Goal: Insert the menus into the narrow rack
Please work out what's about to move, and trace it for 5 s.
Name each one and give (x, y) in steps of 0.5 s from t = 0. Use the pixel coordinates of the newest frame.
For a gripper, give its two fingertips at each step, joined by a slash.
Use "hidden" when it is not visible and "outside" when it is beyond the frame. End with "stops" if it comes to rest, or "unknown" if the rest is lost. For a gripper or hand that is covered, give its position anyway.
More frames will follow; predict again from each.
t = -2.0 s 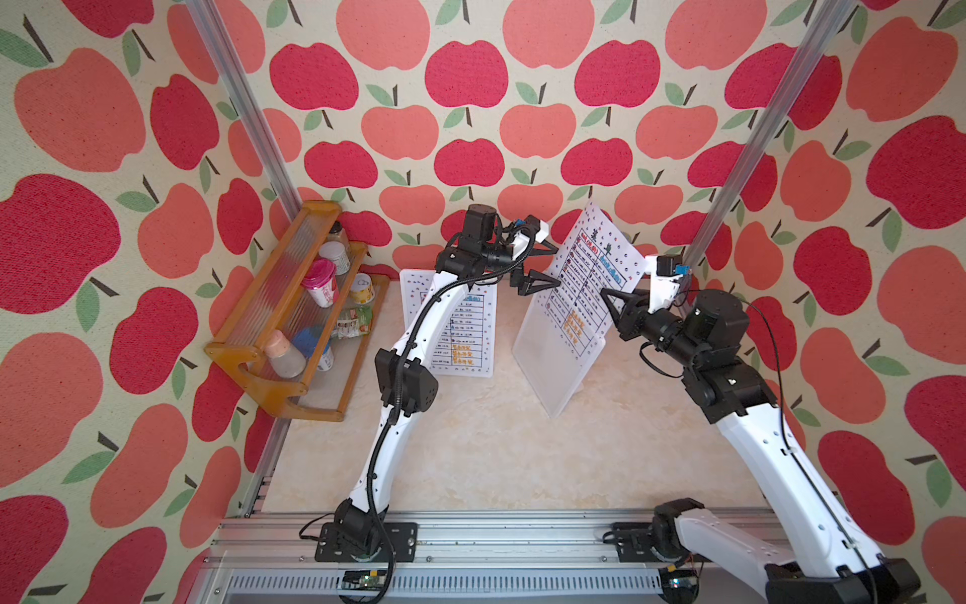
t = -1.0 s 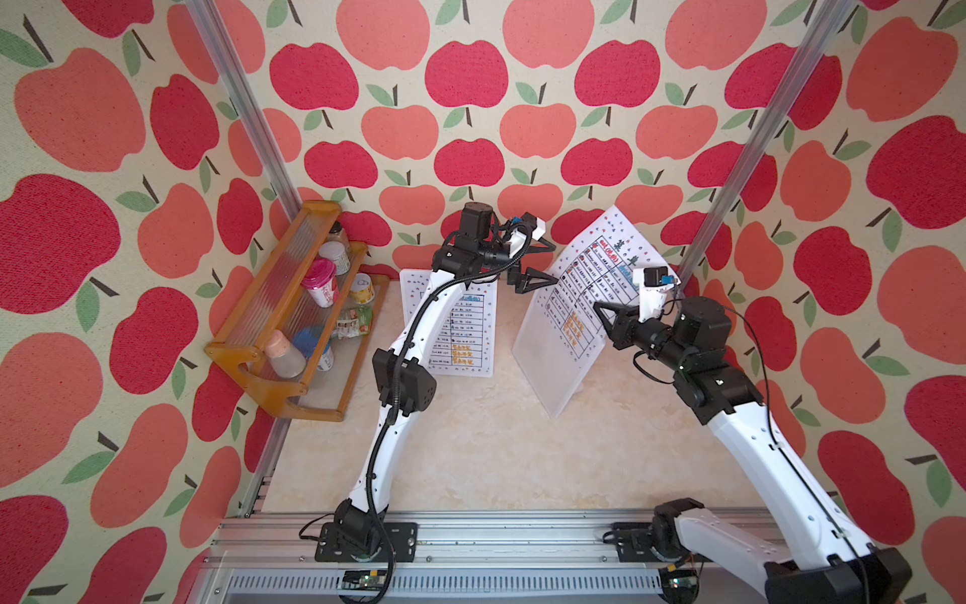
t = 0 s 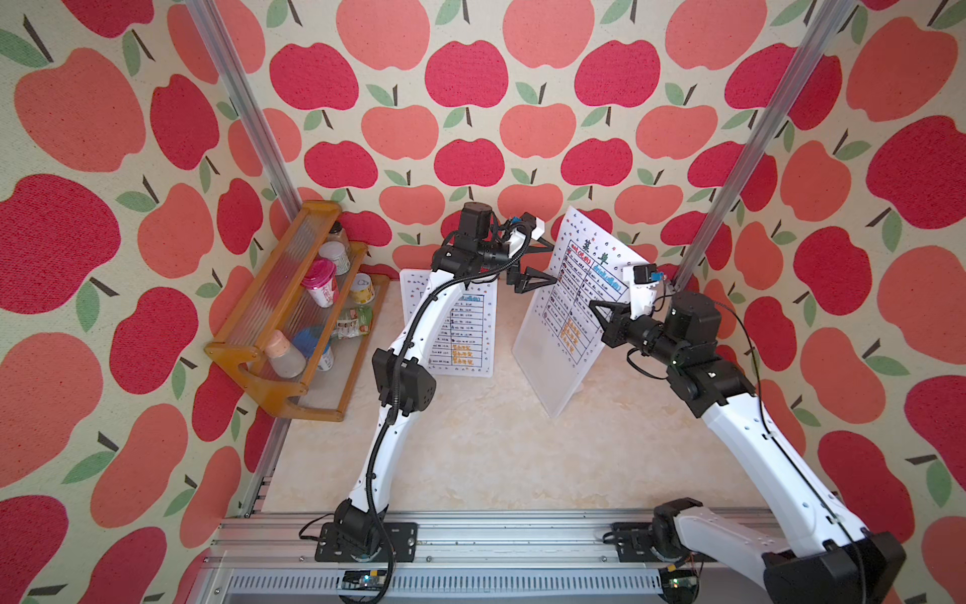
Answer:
printed menu sheet: (581, 290) (581, 297) (577, 298) (574, 302) (571, 308) (569, 314) (566, 320) (565, 322) (562, 326) stops

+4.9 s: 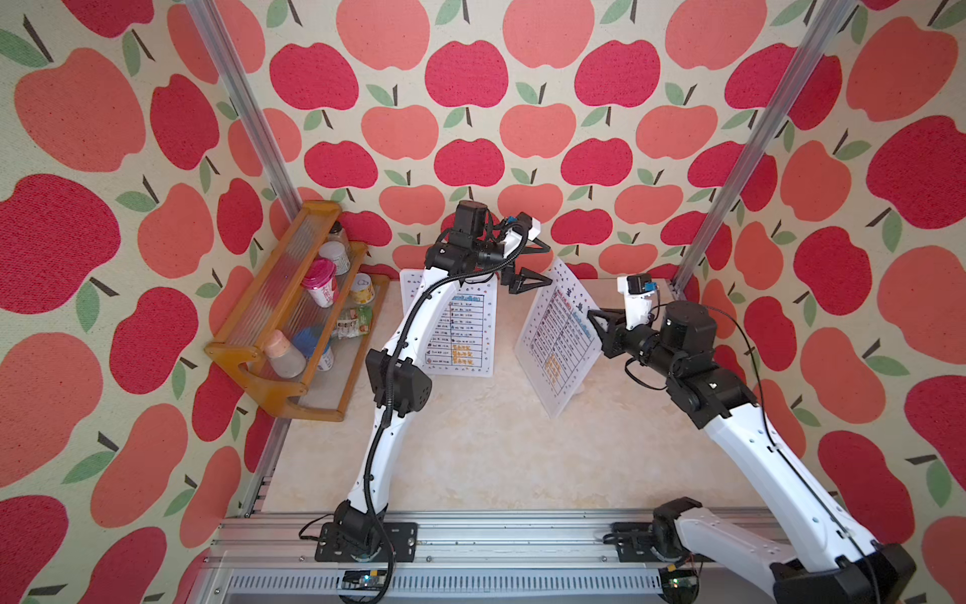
robot's left gripper: (550, 249)/(551, 281) (548, 249)/(549, 280) (547, 249)/(549, 280) (547, 245)/(549, 277) (541, 247)/(543, 280) (541, 247)/(542, 280) (540, 248)/(542, 281) (540, 248)/(541, 281) (539, 250)/(541, 282) (535, 247)/(537, 280) (527, 247)/(529, 280)
robot's right gripper: (588, 313)/(593, 311) (589, 314)/(590, 314) (586, 320)/(590, 318) (592, 291)/(618, 287) (578, 295)/(615, 293) (582, 291)/(620, 290) (587, 289)/(627, 290) (585, 295)/(624, 295) (584, 301)/(623, 302) (577, 279)/(617, 280) (568, 287)/(607, 287)

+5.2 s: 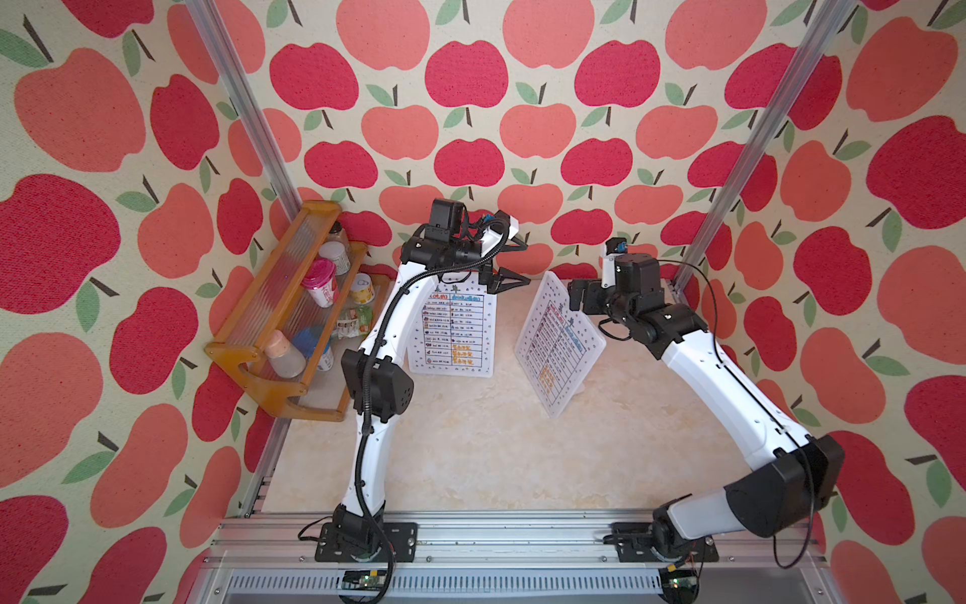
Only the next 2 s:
robot's left gripper: (527, 247)/(529, 280) (521, 231)/(528, 268) (355, 249)/(400, 264) (347, 368)/(387, 362) (358, 374)/(394, 369)
robot's right gripper: (570, 286)/(609, 286) (578, 298)/(618, 298) (620, 291)/(664, 291) (613, 376)/(651, 372) (613, 362)/(650, 359)

